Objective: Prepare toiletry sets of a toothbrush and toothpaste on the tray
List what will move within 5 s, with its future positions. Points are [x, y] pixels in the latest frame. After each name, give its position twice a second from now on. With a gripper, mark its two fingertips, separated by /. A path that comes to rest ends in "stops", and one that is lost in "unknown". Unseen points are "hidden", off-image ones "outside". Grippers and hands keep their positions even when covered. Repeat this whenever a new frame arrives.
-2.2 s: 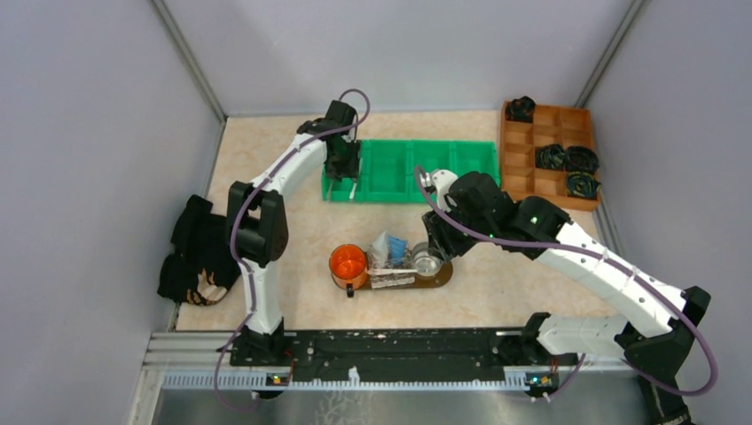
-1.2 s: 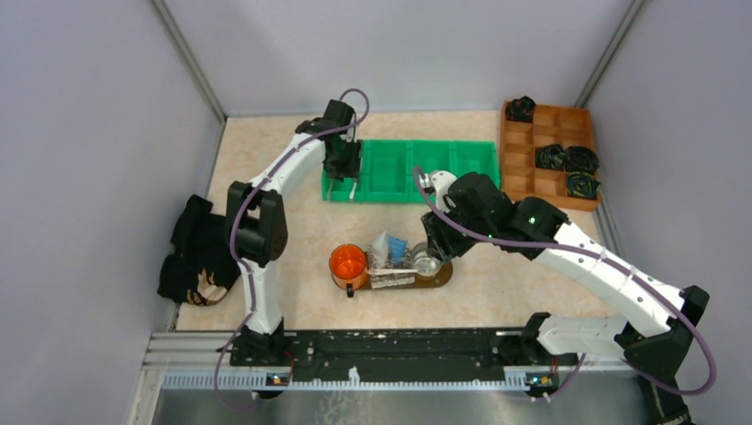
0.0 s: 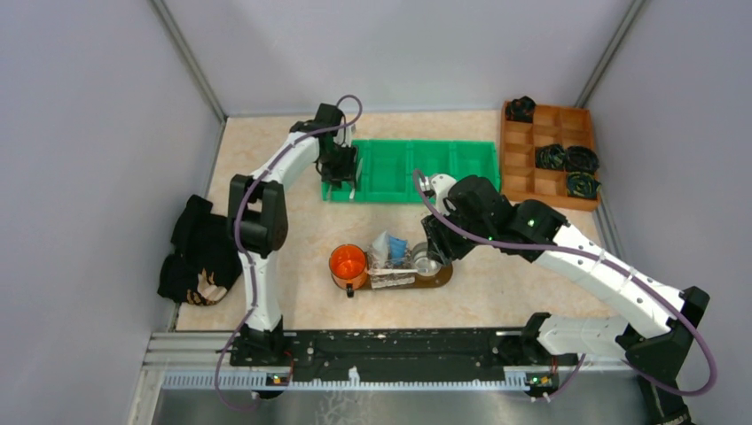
white toothbrush: [356, 178] [356, 178] [354, 179] [347, 167] [347, 161] [357, 175] [368, 189] [378, 239] [370, 275] [361, 276] [361, 274]
left gripper: [330, 186]/[353, 186] [335, 189]/[356, 190] [340, 189]/[352, 191] [338, 175]/[344, 177] [337, 169]/[342, 172] [345, 186]/[350, 189] [353, 202]/[358, 206] [363, 248]/[367, 251] [352, 281]/[356, 285] stops
right gripper: [430, 256]/[444, 264] [429, 256]/[443, 264] [429, 257]/[443, 264] [428, 258]/[442, 265] [428, 255]/[443, 263] [429, 249]/[445, 259] [430, 243]/[447, 254] [437, 241]/[458, 255] [440, 241]/[463, 256] stops

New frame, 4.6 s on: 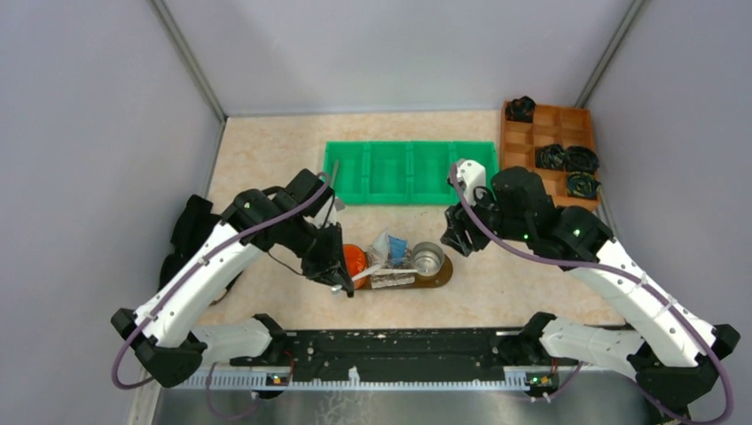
white toothbrush: [360, 276] [361, 274] [363, 271] [360, 266] [360, 273] [364, 281] [365, 282] [369, 278] [374, 275] stops
left gripper: [347, 283]/[350, 289] [348, 281]/[353, 285] [351, 279]/[357, 283] [349, 275]/[355, 280] [349, 282]/[355, 286] [353, 288]/[359, 293] [356, 288]/[362, 293] [359, 286]/[366, 289] [363, 285]/[371, 287] [365, 279]/[378, 275] [365, 259]/[383, 251]

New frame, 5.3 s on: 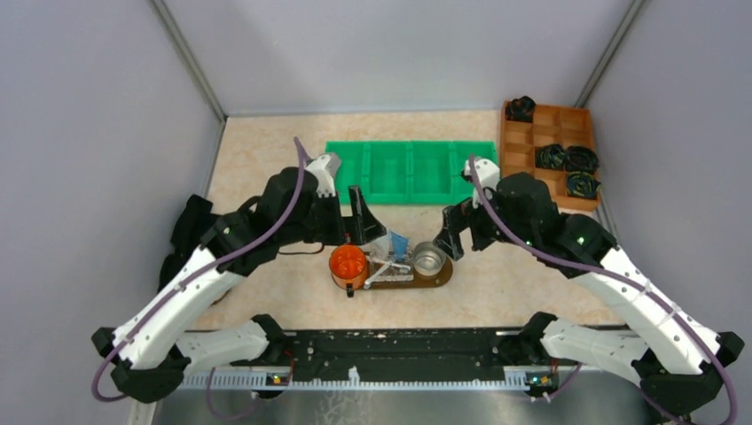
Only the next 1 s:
left gripper: [365, 243]/[387, 232] [336, 261]/[360, 232] [346, 258]/[368, 231]
right gripper: [434, 242]/[456, 259] [445, 248]/[468, 271] [436, 243]/[458, 265]

